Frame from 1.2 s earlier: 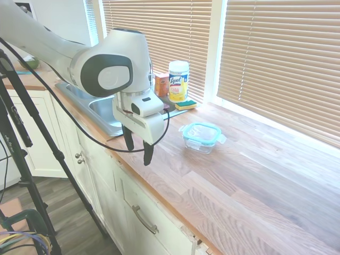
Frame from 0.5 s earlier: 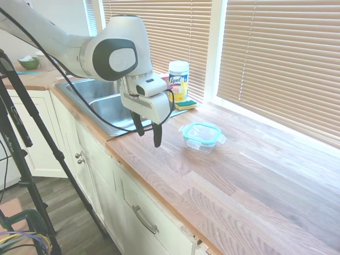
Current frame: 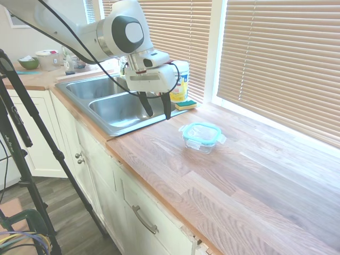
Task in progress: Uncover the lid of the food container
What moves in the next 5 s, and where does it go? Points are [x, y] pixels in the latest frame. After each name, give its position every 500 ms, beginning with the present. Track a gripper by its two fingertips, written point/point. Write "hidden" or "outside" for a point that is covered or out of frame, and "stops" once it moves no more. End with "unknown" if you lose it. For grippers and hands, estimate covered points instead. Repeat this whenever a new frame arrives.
clear lid with teal rim: [202, 133] [202, 133] [202, 133] [202, 133] [202, 133] [202, 133] [202, 133] [201, 132] [204, 129] [212, 131] [223, 135]
gripper: [168, 117]/[152, 114] [177, 121]/[162, 124] [179, 122]/[165, 129] [186, 122]/[173, 130] [192, 122]/[180, 131] [192, 124]/[179, 132] [187, 126]/[182, 130] [185, 124]/[184, 125] [188, 117]/[188, 117] [202, 104]/[202, 104] [228, 107]/[228, 107]

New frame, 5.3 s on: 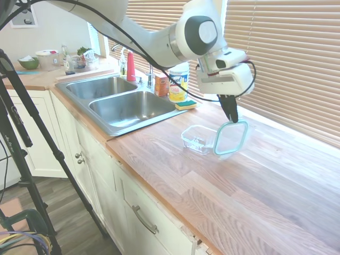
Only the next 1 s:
clear lid with teal rim: [231, 138] [230, 151] [230, 163]
gripper: [234, 117]/[234, 117] [241, 141]/[241, 141] [240, 168]/[240, 168]

